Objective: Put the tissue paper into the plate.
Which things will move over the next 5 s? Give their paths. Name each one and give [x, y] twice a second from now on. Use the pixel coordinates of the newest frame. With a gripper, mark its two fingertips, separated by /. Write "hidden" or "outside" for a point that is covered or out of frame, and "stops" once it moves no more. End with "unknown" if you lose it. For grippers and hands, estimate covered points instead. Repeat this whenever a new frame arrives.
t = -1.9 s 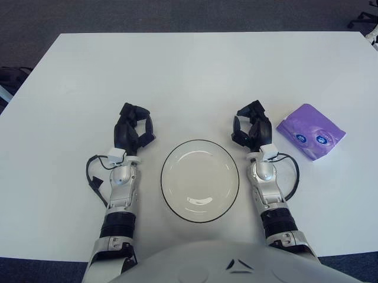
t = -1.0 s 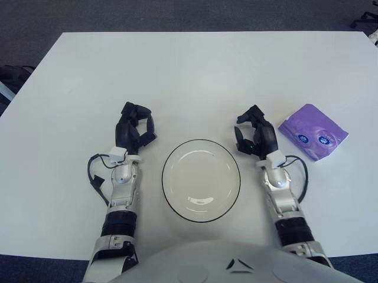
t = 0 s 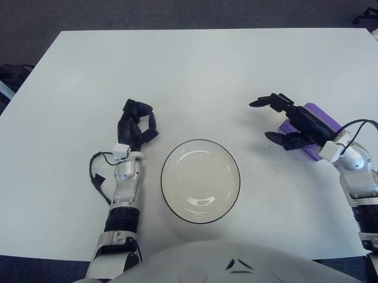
purple tissue pack: [313, 131] [313, 131] [313, 131] [313, 131] [313, 131] [313, 131] [312, 131] [310, 129] [309, 126] [308, 123] [309, 120]
left gripper: [152, 111]/[153, 109] [154, 110]/[155, 107] [155, 109]/[156, 106] [158, 108]/[159, 105] stops
right gripper: [265, 134]/[249, 105] [283, 125]/[268, 79] [308, 119]/[306, 60] [323, 115]/[338, 49] [315, 119]/[338, 56] [304, 135]/[325, 80] [294, 147]/[312, 95] [290, 148]/[309, 97] [288, 143]/[309, 94] [287, 135]/[311, 87] [289, 120]/[317, 70]

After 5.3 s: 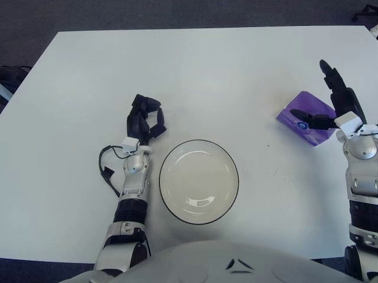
purple tissue pack: [309, 119] [309, 119] [309, 119] [309, 119] [309, 119] [312, 118] [324, 120] [336, 127] stops
left gripper: [160, 107]/[161, 104] [160, 108]/[161, 104] [160, 108]/[161, 104] [160, 108]/[160, 104] [161, 110]/[160, 104] [163, 112]/[161, 104] [163, 113]/[160, 105] stops
right gripper: [290, 111]/[321, 60] [284, 108]/[314, 58] [279, 105]/[307, 56] [272, 115]/[295, 71] [272, 115]/[294, 73] [274, 113]/[296, 74] [284, 113]/[310, 75] [297, 118]/[327, 79] [304, 115]/[339, 69] [312, 112]/[351, 59] [313, 114]/[356, 56]

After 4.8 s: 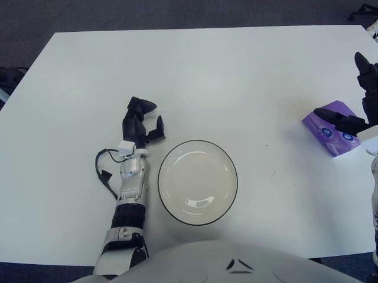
purple tissue pack: [335, 128] [335, 128] [335, 128] [335, 128] [335, 127] [336, 125] [337, 121] [337, 120] [337, 119] [335, 121] [333, 122]
right gripper: [314, 110]/[357, 52] [313, 119]/[354, 63] [313, 126]/[350, 75] [313, 133]/[346, 88] [312, 133]/[345, 90] [311, 131]/[344, 90] [311, 126]/[344, 88] [312, 124]/[343, 88] [315, 121]/[337, 92] [315, 121]/[330, 97] [317, 119]/[328, 99]

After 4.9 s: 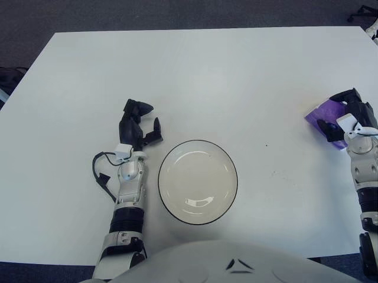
purple tissue pack: [334, 121] [327, 122] [304, 118] [286, 113] stops
right gripper: [318, 120]/[330, 98] [316, 115]/[323, 99] [308, 106]/[308, 98] [296, 97]/[286, 84] [284, 89]/[275, 71] [278, 92]/[272, 71] [269, 113]/[261, 76] [270, 121]/[264, 71] [279, 127]/[272, 78] [282, 130]/[275, 83] [285, 131]/[274, 85]

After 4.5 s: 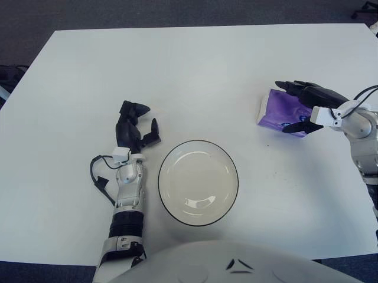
purple tissue pack: [286, 113] [286, 113] [285, 113] [283, 109] [278, 102] [273, 99] [272, 99] [273, 100] stops
left gripper: [154, 118]/[151, 109] [153, 119]/[150, 110] [153, 119]/[149, 111] [152, 121]/[148, 113] [152, 122]/[148, 114] stops
right gripper: [282, 130]/[275, 83] [285, 131]/[274, 85] [288, 132]/[273, 87] [285, 129]/[269, 85] [279, 122]/[263, 79] [272, 119]/[257, 77] [269, 118]/[257, 81] [270, 118]/[257, 85] [271, 121]/[257, 88] [271, 120]/[258, 87] [270, 119]/[259, 84]

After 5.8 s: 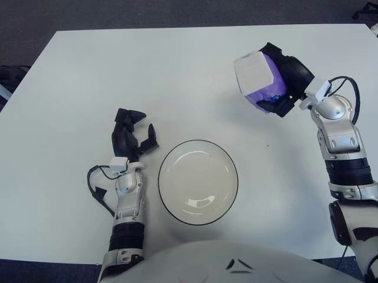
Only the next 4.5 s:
purple tissue pack: [263, 81] [239, 96] [213, 139] [209, 166] [204, 165] [200, 164] [198, 170] [198, 180] stops
right gripper: [257, 103]/[256, 54] [239, 122]/[225, 67] [234, 162]/[185, 116] [234, 173]/[180, 156] [229, 178]/[174, 148] [224, 182]/[167, 140] [221, 184]/[164, 134] [225, 179]/[167, 129] [228, 171]/[172, 118] [228, 155]/[179, 102]

